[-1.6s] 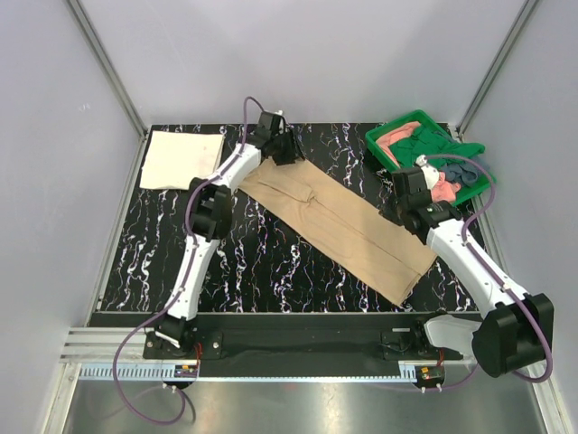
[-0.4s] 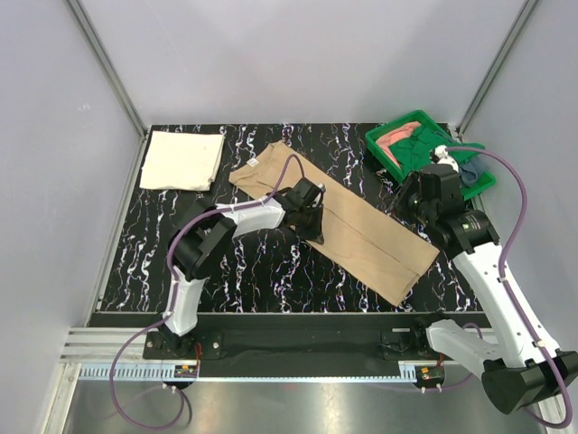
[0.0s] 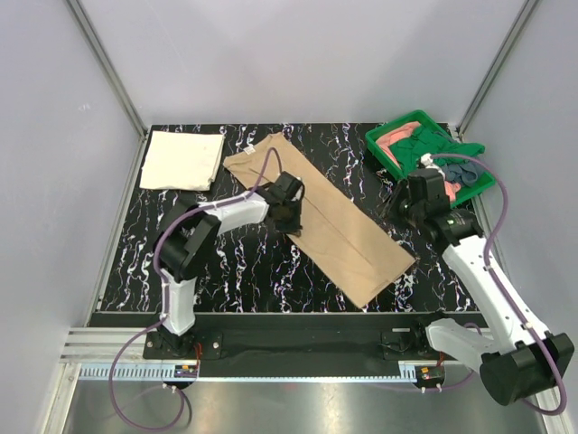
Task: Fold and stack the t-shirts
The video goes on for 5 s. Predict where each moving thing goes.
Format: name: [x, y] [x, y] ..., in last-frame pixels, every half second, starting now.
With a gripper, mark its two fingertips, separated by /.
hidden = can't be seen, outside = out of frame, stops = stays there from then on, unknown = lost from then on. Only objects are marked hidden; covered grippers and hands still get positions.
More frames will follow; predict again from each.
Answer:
tan t-shirt: [321, 218] [318, 218] [315, 216] [310, 212] [310, 212] [307, 214] [294, 224] stops
robot's left gripper: [300, 234]/[300, 234] [265, 189]/[265, 189] [267, 174]/[267, 174] [266, 174]/[267, 174] [327, 216]/[328, 217] [329, 265]/[330, 265] [277, 277]/[279, 277] [288, 279]/[290, 279] [291, 310]/[293, 310] [285, 316]/[286, 317] [286, 310]/[288, 311]
robot's right gripper: [378, 210]/[383, 213] [364, 219]/[370, 221] [361, 215]/[366, 217] [362, 199]/[367, 201] [374, 197]/[380, 200] [381, 201]/[387, 203] [363, 231]/[372, 235] [343, 273]/[343, 273] [357, 286]/[357, 286] [368, 295]/[368, 295] [366, 284]/[366, 284]

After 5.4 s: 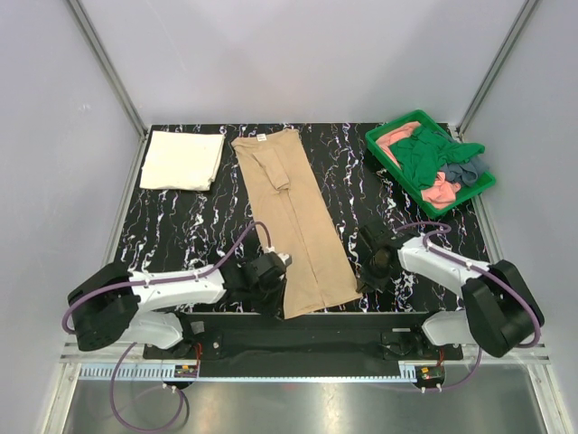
tan t-shirt: [294, 224] [294, 224] [294, 224] [294, 224] [294, 224] [294, 224] [294, 224] [294, 224] [288, 219] stops
robot's left gripper: [281, 317]/[283, 317] [273, 314]/[276, 314] [259, 262]/[270, 262] [241, 207]/[251, 203] [246, 201]/[252, 198] [246, 219]/[254, 216] [252, 236]/[260, 233] [259, 231]/[259, 231] [250, 222]/[250, 222] [243, 221]/[248, 219] [242, 228]/[251, 225]
robot's right gripper: [359, 290]/[359, 290] [357, 291]/[357, 291] [338, 257]/[347, 260] [343, 238]/[357, 242] [350, 262]/[364, 269] [354, 283]/[364, 288] [350, 291]/[360, 295] [356, 287]/[366, 290] [350, 283]/[361, 287] [338, 281]/[348, 285] [332, 288]/[342, 291]

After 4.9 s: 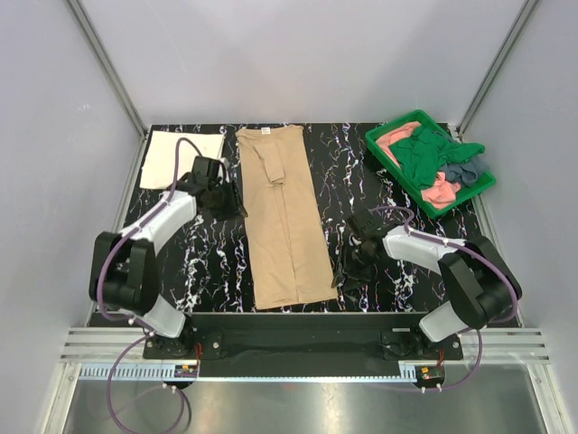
tan t-shirt: [284, 219] [284, 219] [284, 219] [288, 224] [292, 228] stops
robot's left gripper: [239, 217]/[247, 215] [236, 246]/[250, 244] [231, 240]/[246, 236] [237, 250]/[251, 246] [244, 225]/[256, 221] [238, 191]/[248, 187] [233, 174]/[241, 169] [241, 152]/[243, 151] [246, 150]/[246, 150] [245, 144]/[246, 143] [244, 144]/[247, 140]
robot's right gripper: [333, 286]/[343, 289] [334, 295]/[334, 295] [334, 291]/[334, 291] [337, 292]/[337, 292] [348, 304]/[348, 304] [346, 296]/[360, 301] [302, 225]/[314, 226] [284, 226]/[284, 226] [284, 233]/[284, 233] stops

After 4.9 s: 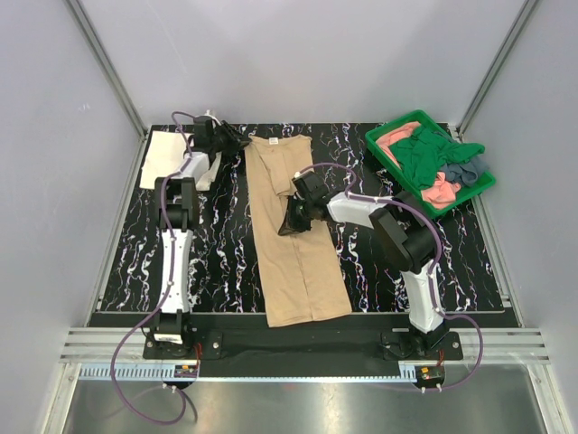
tan t-shirt: [294, 232] [294, 232] [294, 232] [292, 228] [290, 219] [289, 215] [289, 215] [289, 215] [289, 215] [291, 222] [291, 216]
robot's left gripper: [246, 143]/[249, 139] [218, 127]/[223, 123] [240, 204]/[247, 200] [251, 192]/[256, 189] [255, 173]/[260, 170] [245, 214]/[255, 211] [244, 282]/[257, 281] [248, 295]/[258, 293] [253, 296]/[253, 296] [259, 301]/[259, 301] [267, 285]/[267, 285]
robot's right gripper: [280, 233]/[280, 233] [302, 219]/[304, 220] [334, 211]/[340, 213] [333, 208]/[339, 210] [332, 210]/[339, 212] [333, 254]/[344, 258] [323, 287]/[335, 292] [327, 294]/[334, 297] [329, 295]/[329, 295] [332, 301]/[332, 301] [330, 286]/[330, 286]

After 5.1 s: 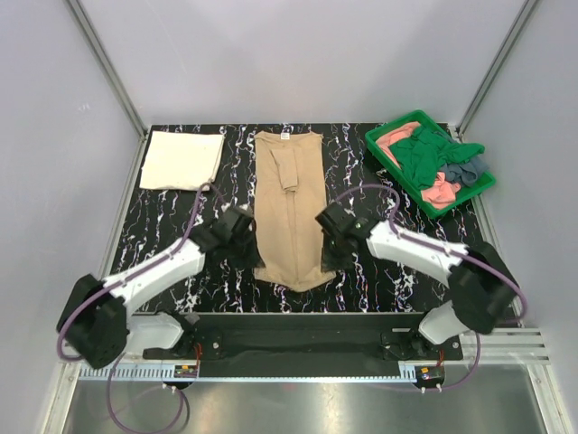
tan t-shirt: [291, 212] [291, 197] [291, 186] [290, 182] [290, 182] [290, 182] [290, 182] [290, 182] [290, 184] [289, 194] [294, 201]
robot's left gripper: [264, 265]/[264, 265] [264, 213]/[264, 213] [261, 182]/[261, 182] [257, 179]/[257, 179] [249, 178]/[255, 175] [250, 214]/[259, 210] [253, 221]/[261, 218] [260, 221]/[260, 221] [261, 222]/[261, 222] [259, 242]/[259, 242] [258, 248]/[258, 248]
robot's right gripper: [325, 269]/[325, 269] [323, 211]/[323, 211] [322, 182]/[322, 182] [322, 173]/[322, 173] [318, 159]/[326, 161] [331, 200]/[341, 202] [327, 213]/[335, 215] [325, 219]/[332, 222] [328, 220]/[328, 220] [329, 235]/[329, 235] [333, 244]/[333, 244]

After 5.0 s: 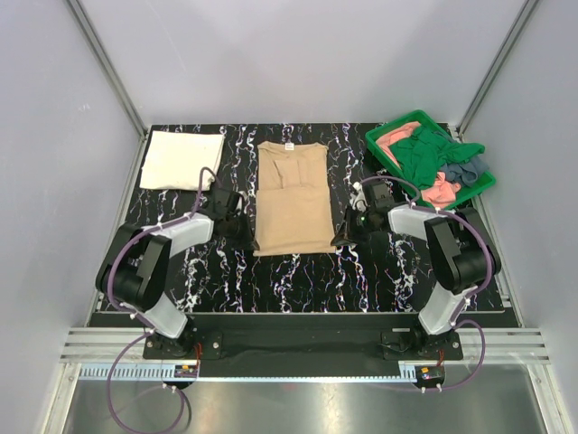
tan t-shirt: [294, 200] [298, 214] [298, 214] [298, 214] [298, 214] [300, 217] [304, 219] stops
robot's left gripper: [258, 247]/[258, 247] [258, 264]/[262, 263] [252, 272]/[265, 268] [256, 273]/[266, 269] [257, 272]/[261, 271] [263, 272]/[263, 272] [255, 282]/[267, 277] [265, 276]/[273, 272] [267, 277]/[267, 277] [260, 279]/[272, 274] [269, 278]/[272, 277]
robot's right gripper: [333, 244]/[333, 244] [339, 259]/[340, 260] [343, 267]/[353, 274] [337, 262]/[344, 270] [334, 262]/[341, 270] [342, 267]/[342, 267] [346, 270]/[346, 270] stops

